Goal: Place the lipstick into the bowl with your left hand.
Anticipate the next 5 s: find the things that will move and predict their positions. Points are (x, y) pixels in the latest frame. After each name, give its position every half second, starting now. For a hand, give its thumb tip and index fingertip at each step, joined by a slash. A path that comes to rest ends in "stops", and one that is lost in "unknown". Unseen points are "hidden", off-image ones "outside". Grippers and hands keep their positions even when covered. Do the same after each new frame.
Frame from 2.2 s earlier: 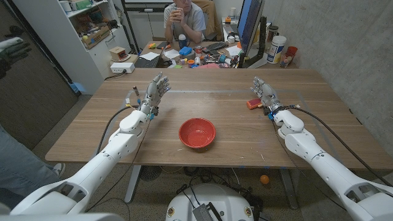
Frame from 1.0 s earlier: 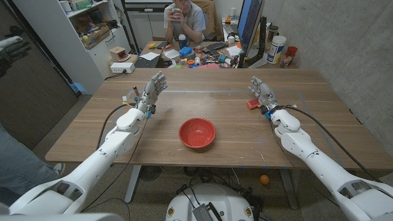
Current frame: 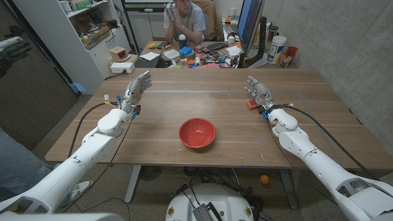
left robot hand: (150, 76)/(149, 71) (140, 76)/(139, 72) (130, 76)/(131, 72) (120, 75)/(123, 72) (104, 82)/(107, 78) (102, 86)/(106, 83) (107, 89)/(113, 87) (113, 89)/(120, 87) (118, 88)/(126, 87) (124, 88)/(132, 87) (130, 88)/(137, 87)

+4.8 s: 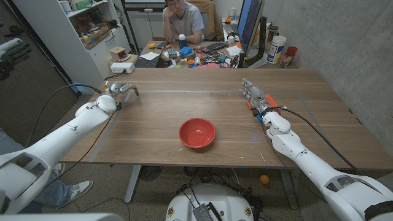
small lipstick tube: (136, 91) (136, 91) (136, 91) (136, 91) (136, 92) (136, 90) (139, 90) (145, 90) (154, 92) (165, 94) (175, 97)
left robot hand: (128, 88)/(136, 87) (133, 89)/(140, 88) (136, 88)/(144, 88) (135, 90)/(140, 90) (134, 91)/(137, 90) (134, 90)/(137, 88) (138, 89)/(142, 88) (143, 90)/(149, 89) (152, 90)/(157, 90) (163, 92)/(168, 90) (173, 95)/(179, 93)
right robot hand: (239, 90)/(244, 79) (241, 90)/(245, 80) (242, 90)/(246, 80) (244, 88)/(248, 78) (245, 82)/(250, 72) (246, 79)/(249, 68) (246, 77)/(249, 66) stops

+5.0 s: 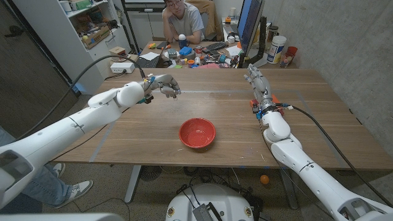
small lipstick tube: (175, 97) (186, 101) (193, 106) (196, 110) (198, 114) (200, 118) (202, 123) (203, 127) (203, 131) stops
left robot hand: (173, 95)/(179, 93) (184, 99)/(189, 98) (192, 104)/(197, 104) (195, 108)/(200, 108) (196, 110)/(202, 111) (198, 114)/(204, 115) (200, 118)/(206, 120) (202, 122)/(208, 124) (202, 125)/(208, 128) (201, 127)/(206, 130) (200, 128)/(206, 128)
right robot hand: (244, 76)/(249, 66) (246, 76)/(251, 65) (246, 76)/(251, 65) (246, 76)/(250, 65) (245, 76)/(250, 66) (246, 76)/(251, 65) (246, 76)/(251, 65) (248, 72)/(253, 62) (249, 69)/(253, 59) stops

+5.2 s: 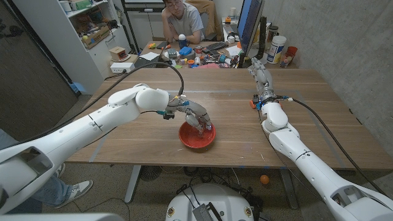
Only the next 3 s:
left robot hand: (200, 128)/(207, 128) (200, 121)/(207, 124) (199, 105)/(207, 106) (188, 83)/(198, 78) (164, 69)/(172, 62) (146, 63)/(150, 58) (139, 64)/(144, 57)

